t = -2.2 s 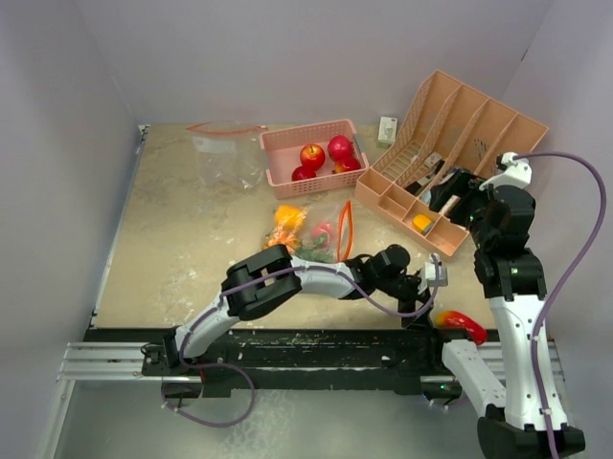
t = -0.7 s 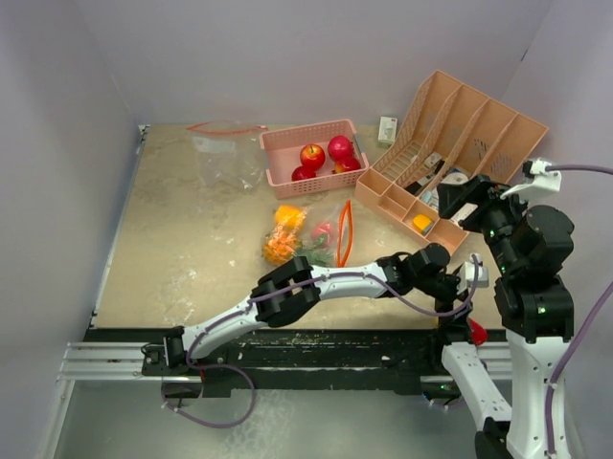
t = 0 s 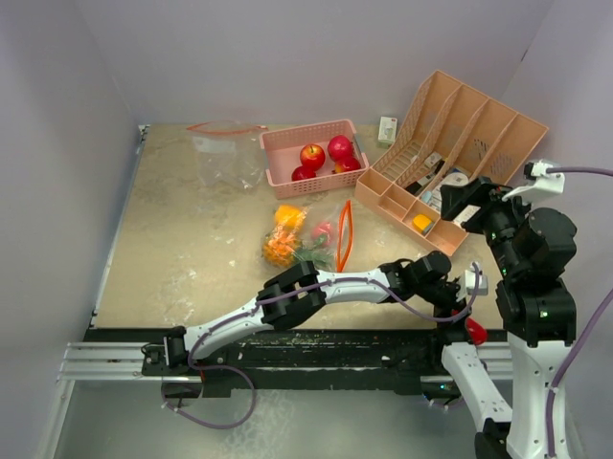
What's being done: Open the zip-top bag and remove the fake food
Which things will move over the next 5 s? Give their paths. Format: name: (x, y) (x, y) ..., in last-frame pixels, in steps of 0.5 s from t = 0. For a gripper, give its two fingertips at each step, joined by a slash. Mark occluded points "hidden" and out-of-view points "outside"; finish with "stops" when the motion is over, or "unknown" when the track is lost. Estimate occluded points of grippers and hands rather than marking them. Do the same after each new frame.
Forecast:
red-yellow mango: (465, 326) (450, 321) (430, 275) (367, 198) (307, 160) (293, 170) stops
clear zip-top bag with orange zipper: (308, 240) (308, 240) (308, 240) (308, 240) (308, 240) (308, 240) (308, 240) (307, 239) (304, 238) (298, 238) (288, 238)
toy pineapple: (293, 251) (293, 251) (293, 251) (293, 251) (293, 251) (293, 251) (293, 252) (292, 252) (290, 252) (286, 252) (281, 253)
yellow bell pepper: (289, 217) (289, 217) (289, 217) (289, 217) (289, 217) (289, 217) (289, 217) (287, 217) (284, 217) (276, 218) (262, 222)
dark red apple: (304, 176) (304, 176) (304, 176) (304, 176) (304, 176) (311, 176) (315, 175) stops
robot's left gripper: (469, 318)/(469, 339) (458, 318)/(458, 335) (431, 276)/(433, 292) (379, 178)/(390, 192) (295, 139)/(311, 141) (291, 155)/(319, 160) (333, 206)/(358, 217) (324, 225)/(326, 225) (326, 222)/(326, 222) (313, 219)/(313, 219) (302, 222)/(302, 222)
robot's right gripper: (446, 184)/(480, 191) (454, 186)/(489, 194) (461, 185)/(497, 195) (455, 175)/(490, 186) (436, 179)/(467, 187) (416, 197)/(442, 205) (384, 222)/(402, 227) (359, 230)/(364, 231) (334, 226)/(336, 226) (303, 228)/(319, 230) (285, 232)/(303, 229)

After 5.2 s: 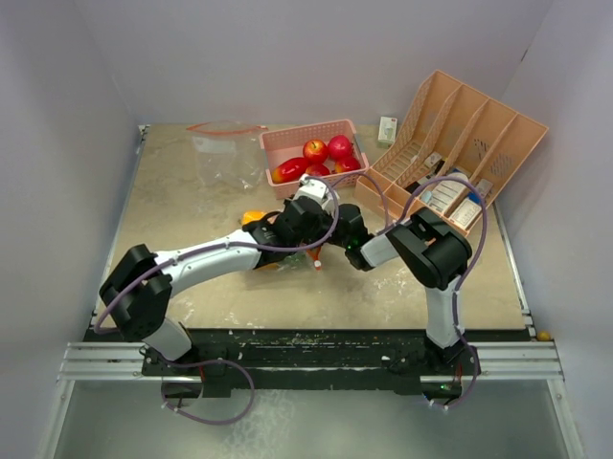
clear zip-top bag with orange zipper: (284, 238) (285, 241) (286, 246) (283, 254) (277, 261) (274, 264) (275, 264) (279, 258) (283, 253) (292, 246) (301, 240)
toy pineapple: (279, 253) (276, 256) (275, 259) (271, 264) (265, 269) (261, 273) (264, 273) (269, 269) (275, 265) (292, 259) (312, 252)
pink peach: hidden hidden (292, 232) (293, 236) (289, 241) (285, 244) (286, 244) (287, 241) (288, 238) (294, 233) (303, 228)
yellow bell pepper: (256, 223) (259, 225) (265, 228) (268, 230) (269, 231) hidden (263, 234) (263, 233) (263, 231) (266, 231) (272, 234)
robot's left gripper: (296, 219)/(305, 222) (249, 212)/(273, 213) (265, 231)/(267, 231) (268, 230)/(269, 230) (254, 231)/(279, 231) (252, 237)/(265, 237) (256, 237)/(258, 237) (256, 236)/(261, 236) (231, 240)/(263, 237) (231, 251)/(262, 246) (238, 251)/(268, 247)
robot's right gripper: (286, 235)/(293, 234) (294, 239)/(294, 239) (286, 245)/(298, 238) (281, 269)/(287, 263) (298, 278)/(298, 278) (294, 271)/(301, 265) (286, 279)/(296, 268) (289, 294)/(291, 291) (299, 271)/(299, 271) (319, 255)/(319, 255) (340, 240)/(340, 240)

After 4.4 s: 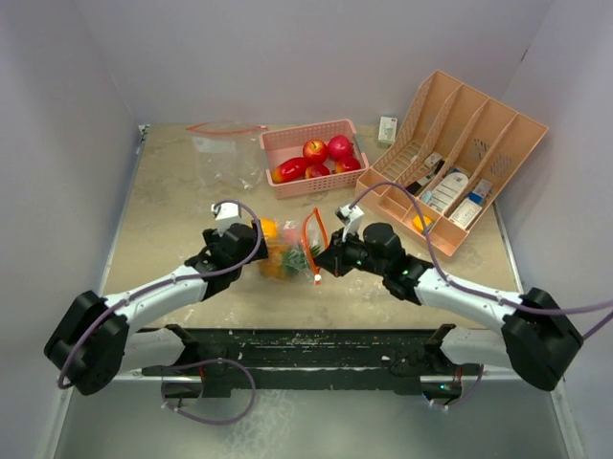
clear zip-top bag with orange zipper: (289, 248) (301, 240) (301, 240) (300, 233) (295, 226) (287, 217) (289, 222) (296, 237) (302, 250) (301, 253) (299, 256)
toy pineapple: (287, 261) (310, 253) (317, 248) (321, 225) (321, 177) (305, 153) (302, 144) (310, 138) (315, 133) (298, 137) (282, 142)
pink peach: (292, 233) (303, 230) (306, 222) (305, 209) (300, 200) (288, 193) (290, 201) (300, 219) (309, 235) (307, 238) (306, 242)
yellow bell pepper: (264, 230) (272, 234) (273, 233) (274, 231) (272, 228) (268, 227) (270, 230) (274, 235) (277, 240) (275, 243) (273, 246)
robot's left gripper: (230, 248)/(261, 243) (236, 252)/(266, 247) (262, 250)/(265, 250) (267, 250)/(267, 250) (265, 248)/(265, 248) (264, 249)/(264, 249) (263, 251)/(263, 251) (264, 250)/(264, 250) (265, 255)/(265, 255) (263, 258)/(263, 258) (259, 260)/(259, 260)
robot's right gripper: (314, 258)/(314, 258) (338, 244)/(338, 244) (344, 239)/(344, 239) (351, 212)/(351, 212) (355, 158)/(355, 158) (331, 122)/(331, 122) (329, 131)/(329, 131) (310, 151)/(310, 151) (328, 87)/(328, 87) (294, 101)/(294, 101) (300, 142)/(319, 134)

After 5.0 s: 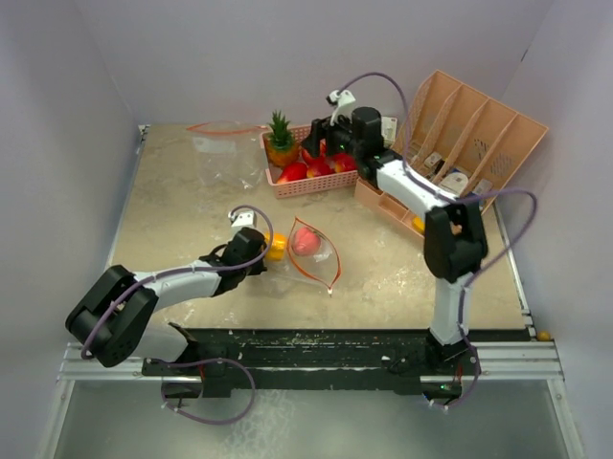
clear zip-top bag with orange zipper: (299, 256) (299, 254) (300, 252) (300, 249) (299, 248) (303, 246) (304, 239) (307, 240) (309, 243) (313, 247) (314, 247)
pink peach: (306, 242) (307, 240) (308, 239) (308, 236) (309, 229) (320, 223) (343, 175) (334, 151) (334, 157) stops
yellow bell pepper: (273, 246) (272, 243) (272, 240) (271, 238) (271, 238) (270, 239) (271, 235) (274, 235) (278, 236) (285, 235) (288, 230)
robot's left gripper: (259, 260)/(259, 260) (256, 256)/(256, 256) (255, 250)/(255, 250) (250, 249)/(250, 249) (250, 249)/(250, 249) (253, 254)/(253, 254) (257, 254)/(257, 254) (258, 253)/(258, 253) (260, 253)/(262, 253) (266, 251)/(269, 251) (251, 240)/(277, 240)
robot's right gripper: (302, 142)/(321, 134) (331, 200)/(333, 199) (307, 240)/(316, 234) (299, 237)/(316, 228) (294, 238)/(313, 229) (303, 227)/(322, 219) (334, 173)/(352, 170) (316, 151)/(338, 146) (334, 172)/(355, 166) (326, 223)/(326, 223) (318, 239)/(319, 239)

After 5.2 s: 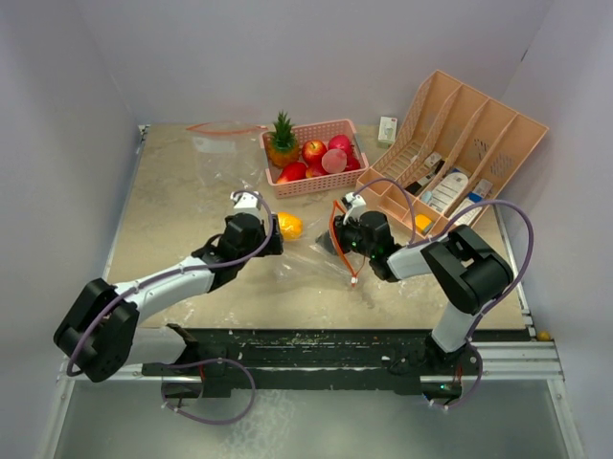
clear zip-top bag with orange zipper: (314, 248) (313, 248) (311, 248) (305, 246) (305, 252) (308, 258) (311, 260) (316, 263) (313, 264) stops
yellow bell pepper: (288, 227) (288, 227) (291, 220) (291, 211) (295, 228) (299, 245) (302, 251) (311, 257) (311, 262) (314, 246) (322, 211)
robot's left gripper: (254, 237)/(281, 237) (274, 240)/(276, 240) (287, 219)/(287, 219) (287, 217)/(287, 217) (275, 218)/(275, 218) (277, 221)/(277, 221) (279, 224)/(279, 224) (280, 236)/(280, 236) (288, 244)/(288, 244) stops
robot's right gripper: (317, 239)/(318, 239) (316, 239)/(318, 238) (316, 241)/(317, 241) (315, 242)/(317, 242) (327, 235)/(339, 232) (329, 243)/(343, 244) (328, 248)/(328, 248) (313, 239)/(319, 238) (303, 253)/(320, 249) (299, 269)/(315, 260) (308, 260)/(324, 252)

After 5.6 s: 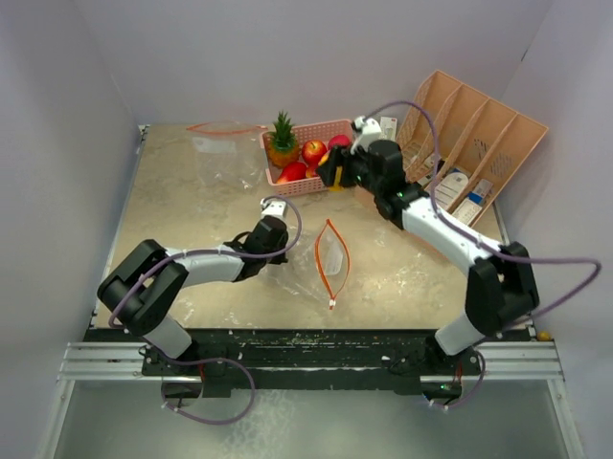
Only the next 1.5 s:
clear zip-top bag with orange zipper: (309, 265) (309, 265) (306, 263) (266, 232)
yellow bell pepper: (331, 171) (311, 149) (306, 155) (306, 155)
robot's left gripper: (283, 250)/(283, 250) (279, 249)/(279, 249) (275, 247)/(275, 247) (226, 230)/(232, 227)
robot's right gripper: (318, 169)/(339, 165) (296, 147)/(316, 141) (304, 144)/(331, 134) (336, 191)/(365, 182)

